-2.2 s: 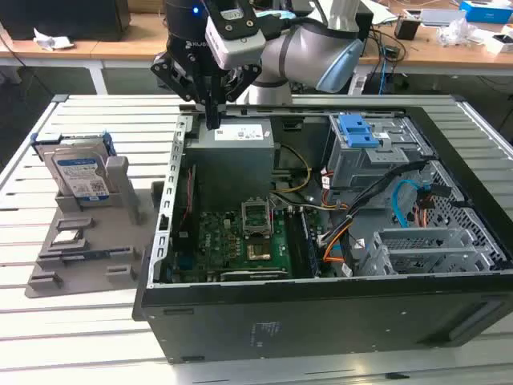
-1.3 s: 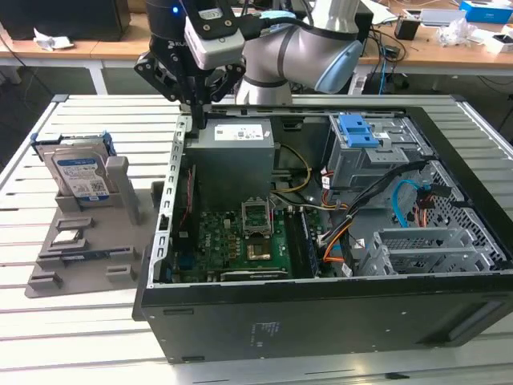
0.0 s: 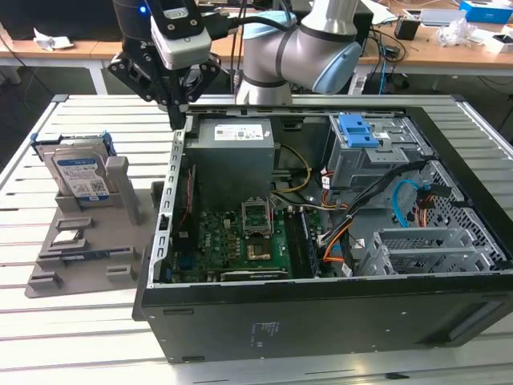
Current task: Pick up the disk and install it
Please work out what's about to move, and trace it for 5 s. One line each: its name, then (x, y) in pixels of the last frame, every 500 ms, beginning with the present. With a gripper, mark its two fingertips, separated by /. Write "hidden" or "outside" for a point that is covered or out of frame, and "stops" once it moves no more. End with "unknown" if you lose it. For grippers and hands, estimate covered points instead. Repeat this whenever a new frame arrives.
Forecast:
black robot gripper: (175, 129)/(181, 128) (169, 130)/(175, 128) (163, 130)/(169, 128) (154, 130)/(161, 128) (146, 130)/(152, 128) (137, 130)/(143, 128) (128, 130)/(135, 128) (120, 130)/(127, 128) (113, 130)/(119, 129) (105, 131)/(111, 129) (97, 131)/(103, 129)

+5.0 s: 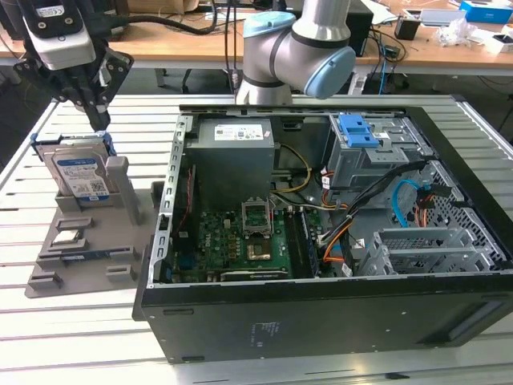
black robot gripper: (97, 131)/(103, 129) (87, 131)/(94, 129) (78, 131)/(85, 129) (69, 131)/(76, 129) (60, 131)/(67, 129) (51, 131)/(57, 129) (43, 131)/(49, 129) (37, 131)/(43, 129) (26, 131)/(33, 130) (17, 132)/(24, 130) (14, 132)/(20, 130)

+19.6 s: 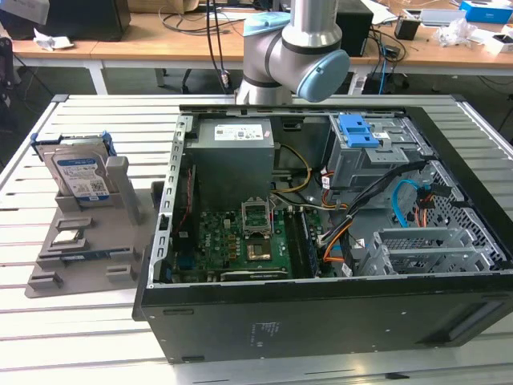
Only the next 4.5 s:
black robot gripper: (11, 128)/(13, 131) (11, 128)/(13, 131) (12, 128)/(12, 131) (12, 128)/(12, 132) (12, 128)/(11, 132) (12, 132)/(10, 135) (12, 136)/(9, 140) (12, 141)/(8, 145) (12, 145)/(7, 150) (12, 148)/(6, 152)

